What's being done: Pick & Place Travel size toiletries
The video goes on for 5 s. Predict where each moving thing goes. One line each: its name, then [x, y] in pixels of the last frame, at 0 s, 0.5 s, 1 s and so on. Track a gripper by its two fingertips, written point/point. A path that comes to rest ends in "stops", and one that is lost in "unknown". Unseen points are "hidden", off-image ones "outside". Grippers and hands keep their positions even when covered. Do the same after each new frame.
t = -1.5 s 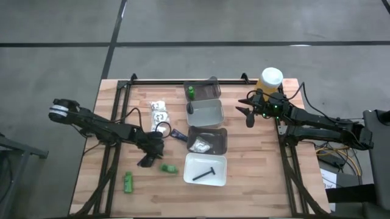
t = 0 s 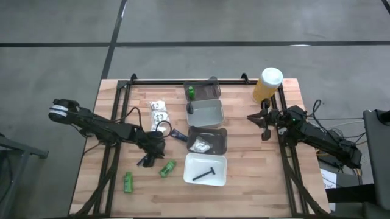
robot's left gripper: [165, 156]/[164, 158] [168, 155]/[167, 158] [172, 157]/[171, 160] [171, 164]/[170, 166] [169, 164]/[168, 167] [172, 161]/[172, 164] [177, 160]/[177, 163] [173, 163]/[174, 171] [175, 164]/[170, 172] [175, 165]/[167, 167] [169, 166]/[162, 166]

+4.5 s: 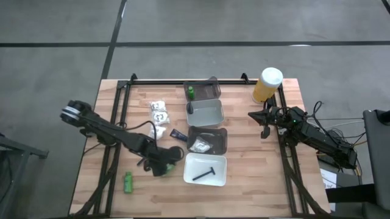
small green bottle: [168, 168] [168, 168] [168, 168] [169, 169] [174, 171] [174, 171] [175, 172] [174, 171] [172, 159] [173, 140] [179, 130]
robot's left gripper: [175, 165]/[167, 167] [169, 166]/[162, 166] [168, 170]/[162, 168] [171, 171]/[165, 169] [179, 173]/[173, 174] [180, 168]/[174, 173] [178, 168]/[173, 173] [177, 168]/[173, 173] [173, 154]/[170, 159] [173, 134]/[172, 140] [178, 123]/[178, 130]

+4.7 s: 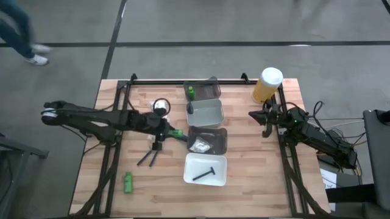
small green bottle: [174, 132] [182, 129] [190, 126] [195, 122] [198, 121] [201, 121] [203, 120] [206, 119] [214, 113] [221, 106] [219, 110]
robot's left gripper: [174, 128]/[174, 135] [180, 121]/[180, 127] [190, 122]/[190, 129] [195, 116]/[195, 123] [195, 115]/[196, 121] [200, 117]/[201, 123] [201, 117]/[202, 122] [202, 114]/[203, 121] [198, 107]/[198, 116] [200, 108]/[201, 116] [201, 108]/[202, 116]
robot's right gripper: [248, 114]/[248, 114] [249, 110]/[249, 110] [241, 107]/[241, 107] [223, 108]/[223, 105] [215, 121]/[211, 112] [207, 122]/[205, 113] [206, 121]/[204, 116] [209, 122]/[207, 118] [220, 108]/[219, 104] [226, 107]/[226, 104] [224, 112]/[222, 108]

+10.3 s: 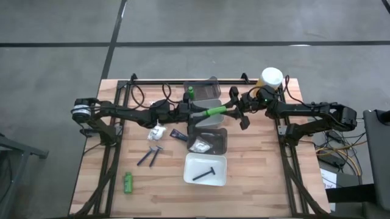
small green bottle: [214, 111] [214, 109] [213, 107] [207, 92] [199, 88] hidden hidden hidden hidden hidden hidden
robot's left gripper: [209, 109]/[210, 114] [209, 110]/[210, 115] [208, 106]/[209, 110] [200, 90]/[202, 94] [191, 85]/[193, 89] [193, 89]/[195, 92] [196, 89]/[197, 93] [190, 92]/[192, 96] stops
robot's right gripper: [220, 113]/[219, 109] [220, 115]/[218, 109] [224, 115]/[221, 105] [227, 117]/[225, 107] [228, 118]/[226, 110] stops

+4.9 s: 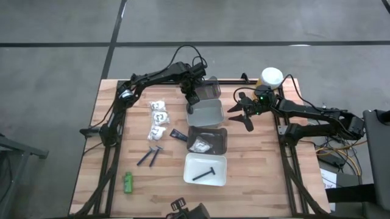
robot's left gripper: [188, 93]/[190, 97] [188, 90]/[191, 95] [187, 88]/[189, 94] [171, 99]/[174, 105] [168, 111]/[170, 117] [174, 131]/[173, 139] [180, 133]/[179, 140] [182, 134]/[180, 141] [181, 132]/[180, 139] [181, 135]/[181, 137] [176, 129]/[176, 131]
robot's right gripper: [228, 119]/[227, 113] [228, 119]/[227, 113] [228, 118]/[227, 113] [228, 117]/[228, 114] [234, 117]/[233, 115] [239, 120]/[239, 119] [239, 121]/[238, 118] [239, 122]/[238, 118] [239, 121]/[238, 119] [239, 121]/[238, 120] [237, 115]/[237, 112]

